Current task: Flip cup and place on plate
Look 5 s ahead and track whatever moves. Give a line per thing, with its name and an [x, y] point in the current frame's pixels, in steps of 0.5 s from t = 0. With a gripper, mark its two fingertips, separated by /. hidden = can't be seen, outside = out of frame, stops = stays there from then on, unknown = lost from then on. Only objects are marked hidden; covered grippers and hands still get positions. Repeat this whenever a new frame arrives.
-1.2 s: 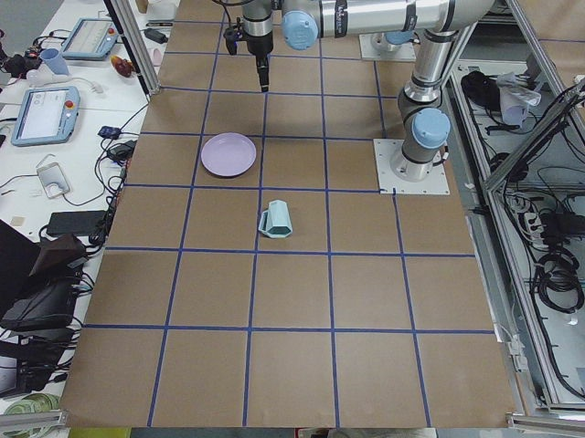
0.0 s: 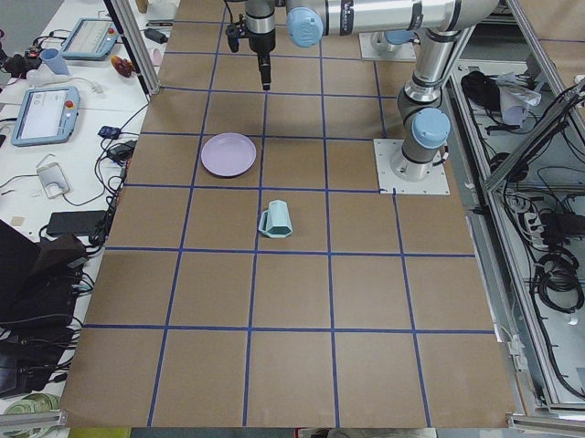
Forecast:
robot's left gripper: [266, 91]/[264, 72] [268, 91]/[265, 73] [266, 95]/[263, 77] [260, 122]/[259, 101] [262, 157]/[263, 133] [269, 193]/[270, 166] [273, 218]/[273, 189] [273, 229]/[274, 201] [275, 233]/[275, 206] [276, 231]/[276, 205] [277, 224]/[277, 206]

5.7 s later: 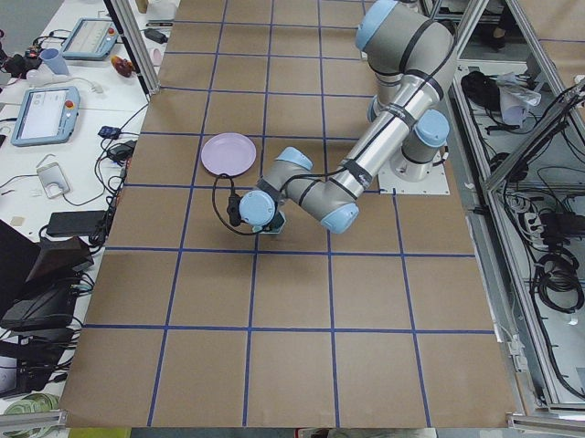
pale green cup: [271, 217] [258, 208] [243, 187] [226, 159] [216, 144] [218, 147] stops
robot's left gripper: [270, 210]/[270, 208] [262, 201]/[262, 199] [242, 173]/[242, 172] [226, 142]/[226, 141] [223, 131]/[224, 130] [225, 134]/[225, 133] [226, 138]/[227, 138] [226, 141]/[230, 135] [231, 131]/[236, 115] [228, 114]/[233, 96] [235, 101]/[237, 82]

